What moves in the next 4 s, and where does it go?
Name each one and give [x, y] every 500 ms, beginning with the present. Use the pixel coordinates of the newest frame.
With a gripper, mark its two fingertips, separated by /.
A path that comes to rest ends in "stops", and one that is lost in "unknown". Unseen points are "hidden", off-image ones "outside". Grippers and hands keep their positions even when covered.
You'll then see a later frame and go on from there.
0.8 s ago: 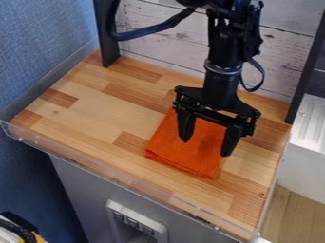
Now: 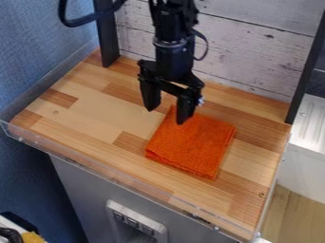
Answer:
orange folded cloth: [191, 142] [191, 142] [191, 142] [191, 142] [191, 142] [191, 142] [191, 142] [194, 144] [196, 146]
black robot gripper: [150, 110]/[181, 124] [142, 104]/[166, 117] [133, 98]/[151, 109] [132, 100]/[141, 107] [134, 110]/[137, 111] [135, 119]/[137, 120] [140, 125]/[143, 127] [147, 139]/[151, 140] [153, 127]/[169, 133]

